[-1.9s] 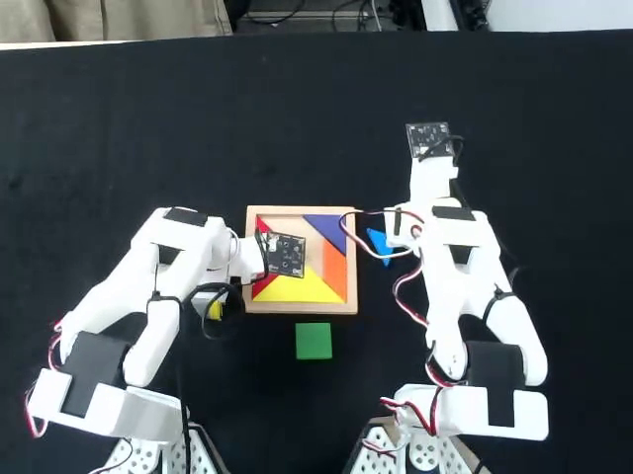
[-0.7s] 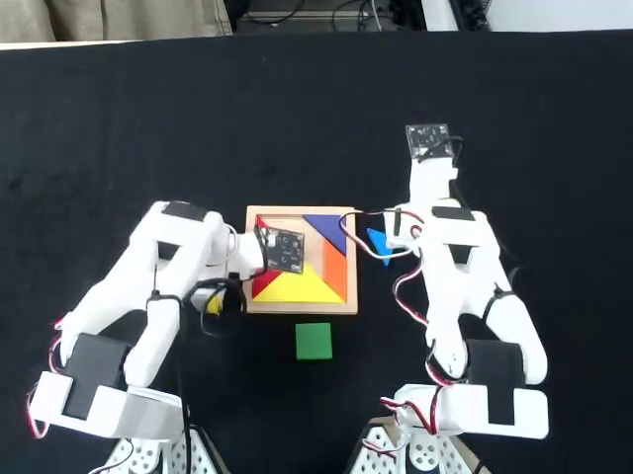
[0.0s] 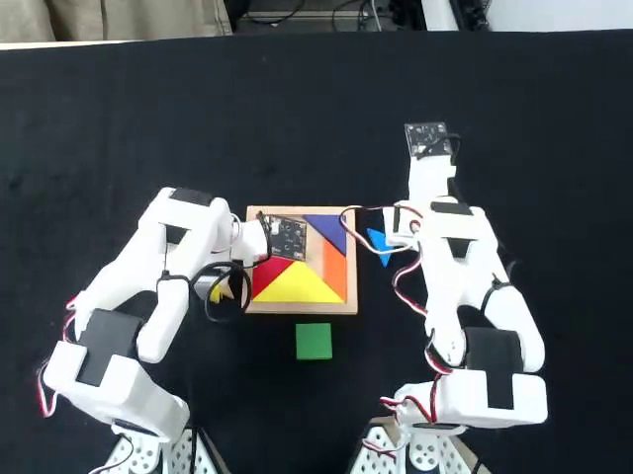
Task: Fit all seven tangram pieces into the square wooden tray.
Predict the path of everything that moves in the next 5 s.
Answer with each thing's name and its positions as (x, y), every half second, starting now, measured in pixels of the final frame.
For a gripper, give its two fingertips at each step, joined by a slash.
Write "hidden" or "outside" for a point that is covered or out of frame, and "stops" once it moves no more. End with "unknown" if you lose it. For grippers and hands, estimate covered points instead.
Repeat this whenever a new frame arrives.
small tan triangle: (226, 287) (227, 285) (231, 274) (235, 262) hidden hidden hidden (315, 259) stops
left gripper: (224, 274)/(219, 300) (224, 273)/(220, 297) (229, 263)/(224, 285) (258, 245)/(262, 264) (298, 239)/(318, 249) (304, 249)/(328, 247) (305, 251)/(334, 247) (287, 236)/(320, 234) (232, 247)/(267, 246) (162, 281)/(198, 278) (132, 297)/(169, 294)
right gripper: (415, 227)/(443, 225) (415, 227)/(443, 225) (415, 227)/(443, 225) (420, 226)/(448, 224) (427, 224)/(455, 223) (427, 224)/(455, 223) (427, 224)/(455, 223) (427, 224)/(455, 223) (406, 248)/(433, 243) (370, 288)/(396, 277) (334, 325)/(359, 303)

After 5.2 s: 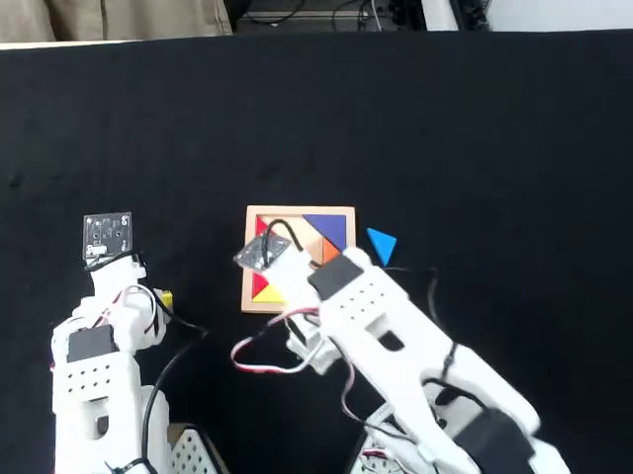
right gripper: (318, 340)/(344, 312) (293, 342)/(322, 310) (298, 351)/(329, 325) (296, 353)/(327, 333) (286, 348)/(317, 327) (276, 327)/(304, 303) (290, 265)/(316, 239) (293, 252)/(320, 227) stops

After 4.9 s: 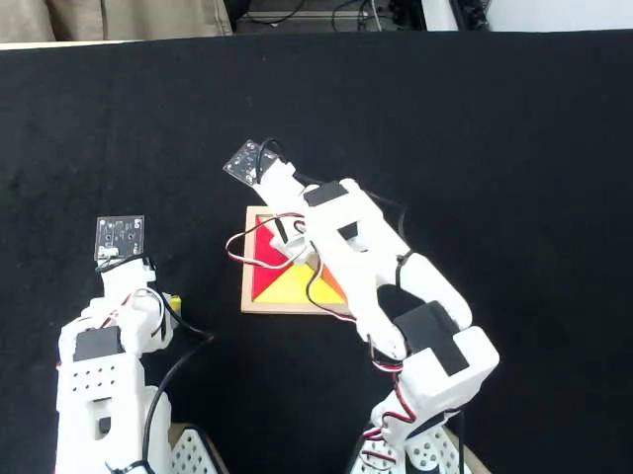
large red triangle: (270, 258) (270, 258) (270, 258) (270, 258) (270, 258) (270, 258) (270, 261) (269, 266) stops
right gripper: (294, 252)/(321, 227) (297, 255)/(329, 226) (305, 248)/(329, 226) (291, 234)/(307, 220) (289, 233)/(299, 224) (299, 224)/(309, 216) (307, 210)/(317, 203) (308, 199)/(319, 192) (320, 197)/(334, 191) (378, 233)/(402, 225) (376, 249)/(408, 238)

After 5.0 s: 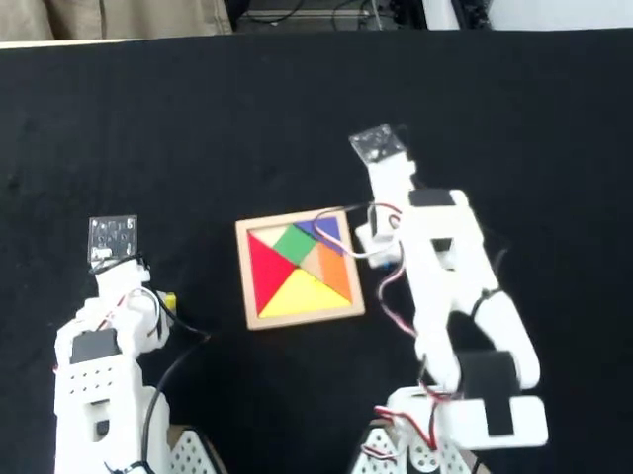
small blue triangle: (382, 244) (382, 244) (382, 244) hidden hidden hidden hidden hidden hidden hidden (288, 256)
right gripper: (376, 249)/(408, 238) (373, 249)/(405, 239) (373, 248)/(399, 239) (367, 248)/(389, 240) (358, 248)/(379, 240) (348, 249)/(369, 240) (323, 255)/(343, 245) (288, 265)/(307, 252) (282, 269)/(303, 254) (297, 265)/(318, 250) (306, 258)/(324, 248)

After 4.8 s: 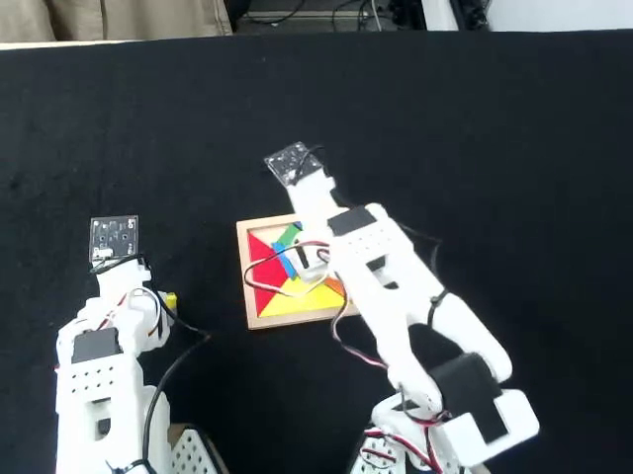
small blue triangle: (290, 257) (286, 256) (280, 253) hidden hidden hidden hidden hidden hidden (269, 233) (269, 233)
right gripper: (311, 259)/(330, 247) (300, 258)/(314, 249) (290, 259)/(302, 250) (280, 259)/(291, 250) (268, 251)/(279, 243) (259, 238)/(270, 229) (265, 241)/(276, 232) (266, 236)/(277, 227) (271, 229)/(282, 220) (280, 225)/(291, 217) (320, 205)/(330, 200)

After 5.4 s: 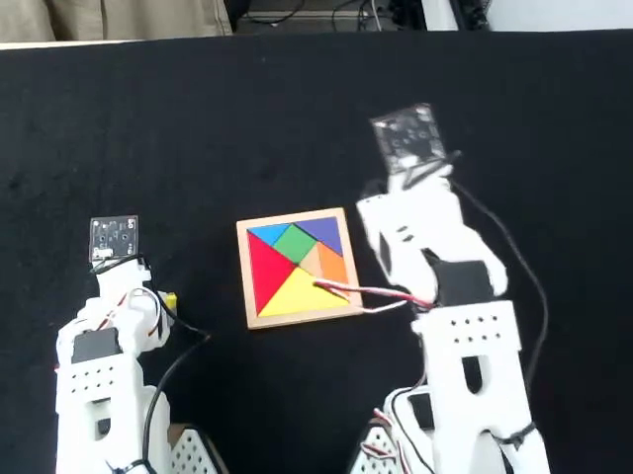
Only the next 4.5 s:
square wooden tray: (299, 268) (299, 268) (299, 268) (293, 268) (292, 268) (290, 268) stops
large red triangle: (268, 271) (268, 271) (268, 271) (262, 269) (261, 269) (259, 268) stops
large yellow triangle: (302, 295) (301, 295) (301, 295) (294, 294) (293, 294) (290, 294) (287, 294) stops
orange parallelogram: (334, 273) (334, 273) (333, 273) (328, 273) (326, 274) (324, 275) (322, 276) stops
left gripper: (136, 299)/(172, 296) (136, 299)/(172, 296) (136, 299)/(172, 296) (136, 299)/(172, 296) (136, 299)/(172, 296) (120, 253)/(162, 249) (101, 196)/(150, 191) (76, 151)/(135, 143) (49, 163)/(117, 149) (84, 164)/(153, 159)
right gripper: (372, 184)/(382, 181) (366, 240)/(376, 236) (362, 284)/(372, 280) (355, 287)/(365, 283) (352, 287)/(362, 283) (371, 245)/(381, 242) (395, 193)/(404, 190) (418, 143)/(427, 141) (451, 152)/(479, 150) (465, 156)/(566, 149)

